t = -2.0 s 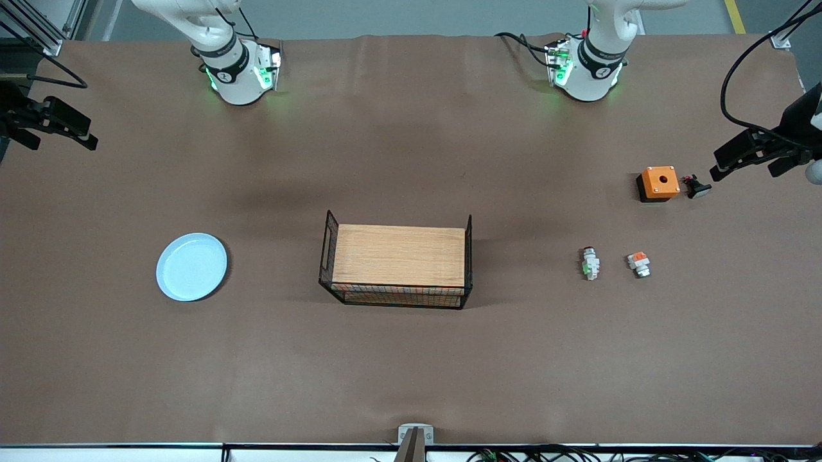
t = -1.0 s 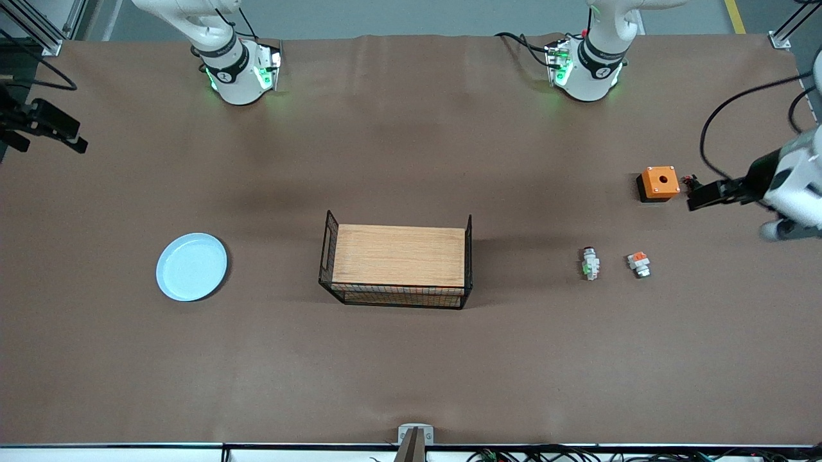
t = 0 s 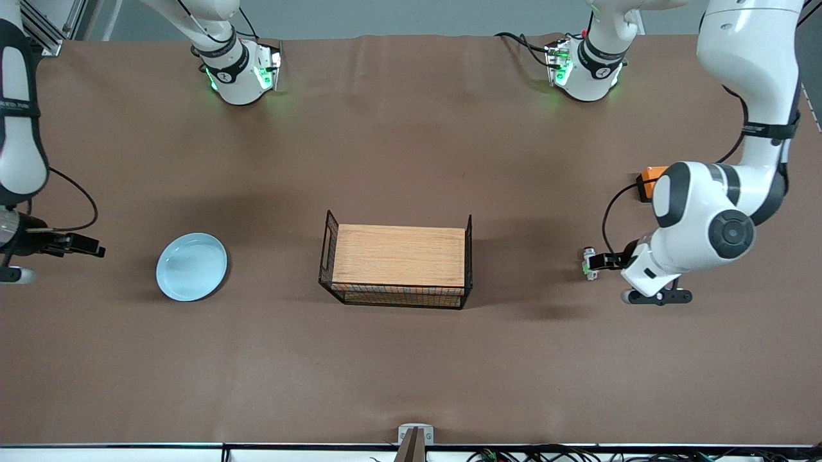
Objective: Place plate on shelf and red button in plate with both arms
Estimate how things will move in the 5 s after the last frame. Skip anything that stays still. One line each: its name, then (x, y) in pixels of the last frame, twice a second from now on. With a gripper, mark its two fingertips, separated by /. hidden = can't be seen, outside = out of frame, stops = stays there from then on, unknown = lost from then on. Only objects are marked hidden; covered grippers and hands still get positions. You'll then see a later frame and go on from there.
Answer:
light blue plate: (193, 267) (193, 267) (193, 267) (193, 267) (193, 267) (190, 269) (171, 258) (158, 232) (216, 219) (305, 210) (355, 206)
red button with white-green body: (590, 263) (590, 263) (590, 263) (590, 263) (592, 263) (598, 262) (628, 258) (650, 263) (656, 257) (634, 238) (592, 218)
robot's left gripper: (594, 267)/(630, 266) (579, 265)/(613, 266) (575, 270)/(607, 273) (577, 271)/(599, 273) (584, 271)/(596, 272) (590, 272)/(602, 273) (618, 268)/(632, 269) (639, 276)/(654, 275) (654, 275)/(669, 273) (632, 254)/(647, 248) (582, 232)/(593, 220)
robot's right gripper: (64, 253)/(101, 253) (100, 262)/(134, 263) (120, 273)/(152, 274) (133, 274)/(163, 276) (143, 268)/(169, 269) (157, 268)/(159, 268) (135, 255)/(136, 255) (120, 214)/(121, 215) (184, 180)/(185, 181) (297, 167)/(297, 168) (361, 158)/(361, 159)

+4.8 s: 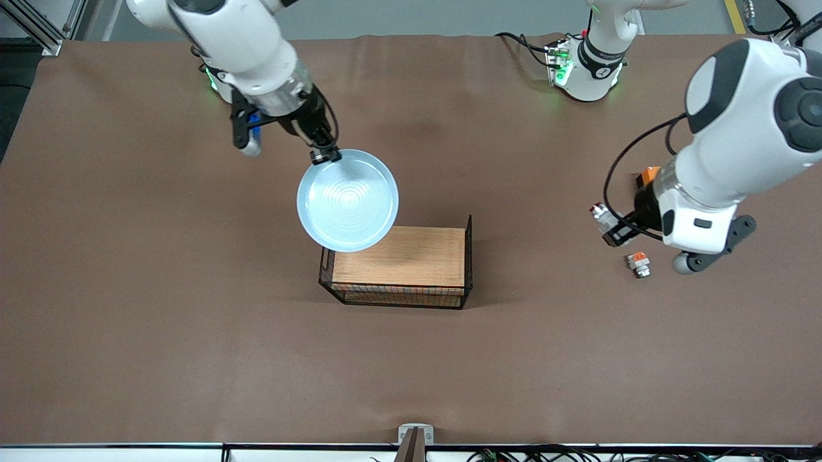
light blue plate: (348, 200) (365, 213) (381, 226) (397, 238) (395, 242) stops
red button with white-green body: (609, 221) (569, 213) (529, 206) (491, 200) (486, 210) (486, 216) (484, 218) (469, 211) (443, 217) (421, 233) (407, 243)
robot's left gripper: (607, 241)/(620, 231) (558, 222)/(566, 209) (527, 212)/(530, 197) (497, 212)/(498, 197) (493, 223)/(494, 207) (493, 231)/(494, 215) (493, 233)/(494, 217) (475, 222)/(476, 207) (449, 229)/(449, 214) (430, 241)/(429, 228) (412, 254)/(411, 241)
robot's right gripper: (338, 157)/(338, 158) (386, 172)/(386, 173) (394, 191)/(394, 192) (395, 200)/(395, 201) (393, 203)/(393, 204) (392, 206)/(392, 207) (391, 200)/(391, 219) (379, 189)/(380, 227) (295, 195)/(317, 231) (149, 186)/(194, 203) (61, 173)/(115, 176)

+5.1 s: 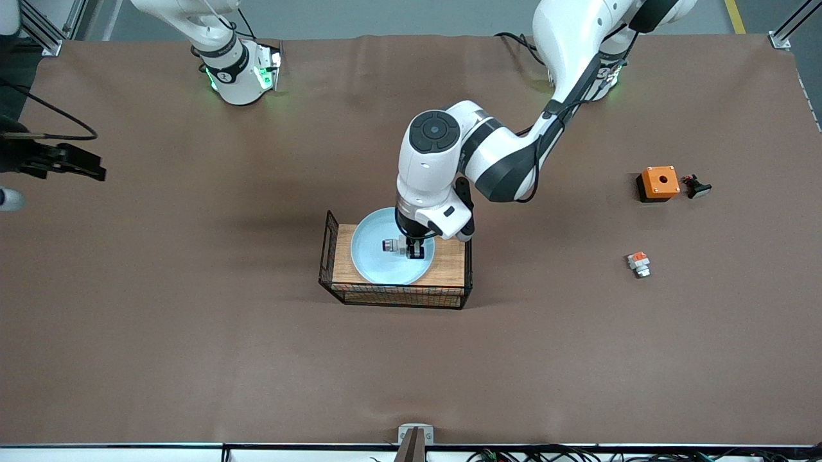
robot's left gripper: (411, 255)/(410, 242) (403, 256)/(402, 243) (402, 257)/(402, 243) (399, 267)/(398, 235) (449, 258)/(446, 216) (548, 224)/(559, 179) (617, 187)/(654, 164) (684, 179)/(728, 171) (713, 184)/(761, 173) (710, 193)/(759, 182) (707, 193)/(756, 182)
robot's right gripper: (49, 173)/(102, 175) (6, 170)/(61, 170) outside/(47, 168) outside/(54, 162) outside/(55, 136) (17, 131)/(75, 133) (25, 131)/(82, 133) (21, 123)/(76, 125) (25, 123)/(80, 124) (19, 122)/(73, 123) (29, 123)/(83, 123)

